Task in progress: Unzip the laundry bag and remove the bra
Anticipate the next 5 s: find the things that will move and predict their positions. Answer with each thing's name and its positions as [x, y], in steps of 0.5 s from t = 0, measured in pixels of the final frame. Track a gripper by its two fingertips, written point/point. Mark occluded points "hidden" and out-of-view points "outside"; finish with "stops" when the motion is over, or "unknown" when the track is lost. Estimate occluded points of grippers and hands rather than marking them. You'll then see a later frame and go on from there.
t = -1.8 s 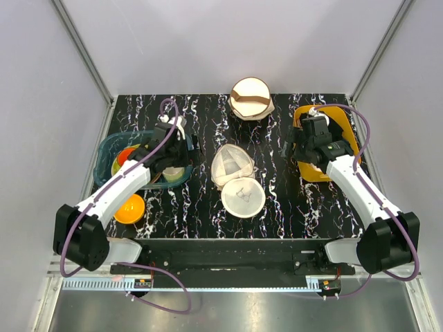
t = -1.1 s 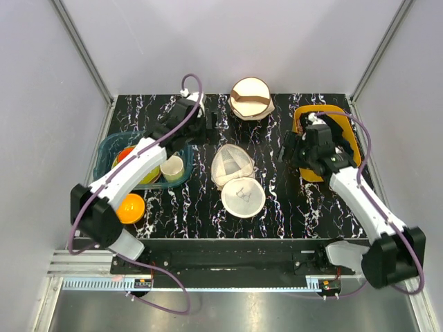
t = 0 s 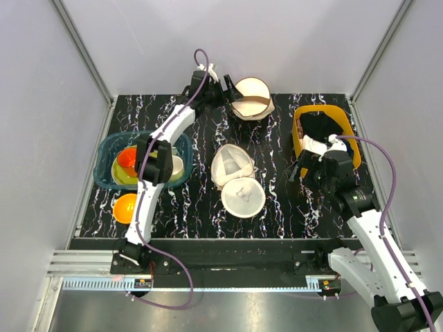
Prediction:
cream laundry bag with brown trim: [251, 99] [251, 104] [251, 109] [258, 120] [261, 138] [260, 146] [263, 148] [259, 148] [257, 146] [258, 149] [258, 151]
robot's left gripper: [227, 102]/[241, 96] [225, 98]/[237, 91] [241, 98]/[241, 98] [239, 115]/[239, 115] [249, 127]/[249, 127] [249, 136]/[249, 136] [251, 141]/[251, 141] [242, 149]/[255, 141] [234, 153]/[247, 147] [233, 155]/[248, 162] [240, 157]/[252, 163]
robot's right gripper: [287, 170]/[309, 177] [284, 170]/[305, 179] [278, 164]/[299, 173] [276, 159]/[297, 166] [259, 139]/[278, 145] [264, 147]/[281, 156] [271, 147]/[279, 154] [270, 142]/[270, 142] [263, 137]/[263, 137] [266, 142]/[266, 142] [264, 141]/[264, 141]

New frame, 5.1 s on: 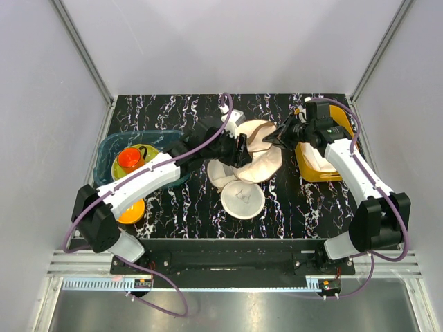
cream laundry bag with brown trim: [258, 151] [258, 149] [263, 147] [261, 147] [258, 147] [255, 154] [264, 158] [274, 149] [275, 147] [271, 145] [268, 142]
robot's left gripper: [241, 155]/[251, 159] [244, 154]/[248, 156] [249, 157]/[253, 158] [250, 158]/[254, 159] [249, 155]/[249, 155] [233, 150]/[233, 150] [223, 140]/[223, 140] [229, 141]/[229, 141] [233, 146]/[233, 146] [250, 158]/[264, 164] [255, 157]/[266, 161]
robot's right gripper: [264, 141]/[264, 141] [265, 138]/[265, 138] [266, 137]/[266, 137] [266, 136]/[266, 136] [265, 137]/[265, 137] [267, 144]/[267, 144] [267, 142]/[275, 146] [271, 150]/[289, 159] [276, 150]/[285, 158] [277, 151]/[277, 151] [270, 144]/[270, 144]

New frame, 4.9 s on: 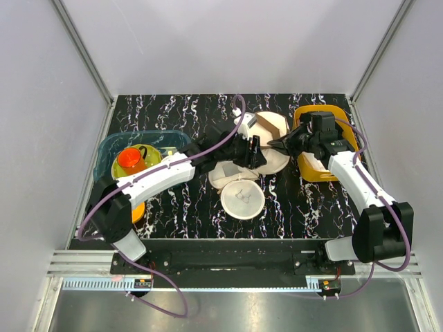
cream laundry bag with brown trim: [268, 142] [266, 140] [266, 141] [264, 145] [262, 139] [260, 139] [260, 139] [260, 137] [259, 138] [249, 135] [235, 132]
robot's left gripper: [255, 157]/[266, 162] [256, 153]/[264, 155] [256, 149]/[256, 149] [242, 142]/[242, 142] [244, 155]/[256, 159] [255, 136]/[265, 139] [253, 142]/[263, 145] [258, 136]/[263, 137] [251, 136]/[251, 136] [232, 129]/[232, 129] [229, 127]/[229, 127]
robot's right gripper: [270, 144]/[270, 144] [269, 143]/[269, 143] [269, 143]/[269, 143] [269, 151]/[269, 151] [267, 137]/[267, 137] [267, 136]/[267, 136] [267, 136]/[267, 136] [268, 133]/[268, 133] [267, 137]/[267, 137] [264, 143]/[264, 143] [266, 127]/[273, 134]

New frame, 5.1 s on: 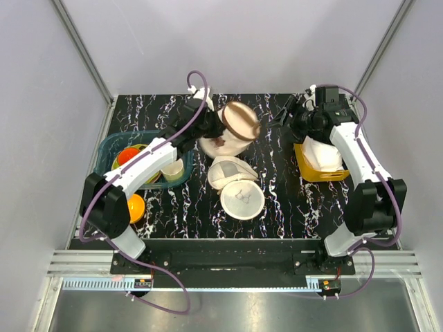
cream laundry bag with brown trim: [230, 131] [218, 145] [235, 135] [237, 140] [238, 139] [242, 143] [243, 145] [243, 147] [244, 146] [247, 139] [240, 142]
white mesh laundry bag with round lid: [237, 188] [238, 190] [238, 191] [239, 192] [240, 192] [240, 193] [242, 195] [242, 198] [244, 205] stops
robot's left gripper: [225, 127]/[225, 127] [233, 146]/[233, 146] [236, 119]/[236, 119] [240, 141]/[240, 141] [243, 141]/[243, 141] [220, 139]/[220, 139] [225, 145]/[225, 145] [238, 153]/[238, 153] [223, 142]/[223, 142] [221, 128]/[221, 128] [225, 132]/[225, 132]
robot's right gripper: [267, 126]/[280, 138] [267, 151]/[275, 169] [252, 123]/[254, 142] [251, 129]/[253, 149] [250, 137]/[250, 140] [254, 146]/[254, 146] [259, 134]/[268, 152] [245, 144]/[250, 153] [250, 142]/[250, 143] [254, 136]/[255, 137] [259, 133]/[266, 139]

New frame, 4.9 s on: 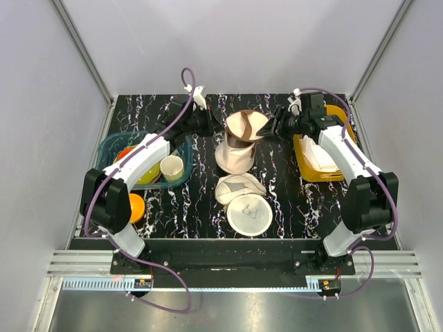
pale pink bra: hidden hidden [237, 142] hidden [244, 143] [240, 139] [241, 140] [245, 145] [254, 134] [270, 110] [313, 99]
robot's left gripper: [224, 129]/[224, 129] [226, 136]/[226, 136] [210, 135]/[229, 136] [230, 123]/[252, 136] [235, 133]/[235, 134] [224, 125]/[225, 125] [232, 122]/[233, 122] [234, 127]/[234, 127] stops
robot's right gripper: [258, 134]/[265, 139] [257, 131]/[266, 139] [258, 127]/[258, 127] [250, 120]/[250, 120] [247, 117]/[252, 123] [256, 114]/[261, 120] [240, 119]/[248, 124] [236, 141]/[247, 147] [246, 129]/[246, 129] [258, 108]/[258, 108] [325, 76]/[325, 76]

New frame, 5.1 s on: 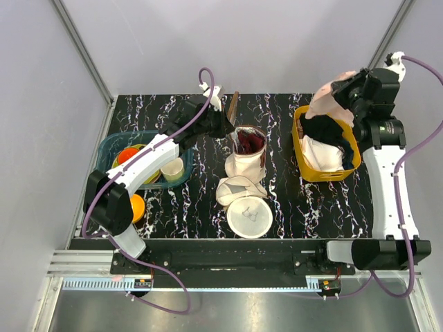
cream laundry bag with brown trim: [245, 149] [245, 151] [244, 152] [245, 153] [250, 155] [252, 155] [251, 153] [251, 147] [248, 136] [247, 138] [246, 141]
pale pink bra: [332, 99] [326, 134] [322, 128] [326, 126] [323, 127] stops
dark red garment: [250, 143] [249, 145] [249, 146] [248, 147] hidden [255, 150] [257, 148] [258, 145] [257, 142] [255, 148] [258, 149]
robot's left gripper: [233, 129]/[234, 129] [233, 132]/[233, 132] [230, 132]/[231, 132] [232, 132]/[232, 133] [236, 131]/[236, 131] [238, 132]/[238, 132] [237, 133]/[238, 133] [243, 120]/[244, 121] [247, 132]/[248, 132] stops
robot's right gripper: [335, 84]/[335, 84] [321, 120]/[325, 124] [295, 99]/[308, 108] [241, 137]/[252, 139] [245, 158]/[260, 161] [254, 156]/[254, 156] [264, 116]/[264, 116] [256, 132]/[258, 133] [266, 131]/[270, 132] [259, 144]/[264, 145] [254, 142]/[266, 143]

